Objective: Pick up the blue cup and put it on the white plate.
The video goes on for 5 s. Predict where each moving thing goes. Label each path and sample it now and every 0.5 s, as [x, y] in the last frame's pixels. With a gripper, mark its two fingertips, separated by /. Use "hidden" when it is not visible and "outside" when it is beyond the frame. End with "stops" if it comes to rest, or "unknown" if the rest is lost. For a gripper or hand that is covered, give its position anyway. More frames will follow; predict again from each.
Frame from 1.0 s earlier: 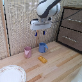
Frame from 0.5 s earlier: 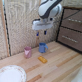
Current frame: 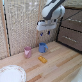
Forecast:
blue cup: [43, 48] [43, 48] [43, 48] [43, 48] [43, 48] [43, 48] [43, 46] [43, 45] [42, 40] [40, 34] [36, 30]
gripper: [49, 34]/[43, 35] [51, 35]/[45, 36] [51, 39]/[44, 39] [51, 42]/[44, 42] [50, 45]/[44, 45] [50, 48]/[44, 48] [48, 48]/[46, 48] [46, 47]/[46, 47] [46, 40]/[45, 40] [44, 33]/[43, 33] [39, 29]/[39, 29]

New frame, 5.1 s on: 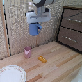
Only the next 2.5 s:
blue cup: [35, 29] [28, 31] [20, 38] [13, 50] [10, 66] [9, 74]
gripper: [38, 29]/[38, 29] [32, 30]/[31, 30] [24, 35]/[23, 36] [16, 48]/[15, 48] [12, 64]/[11, 64] [11, 74]/[11, 74]

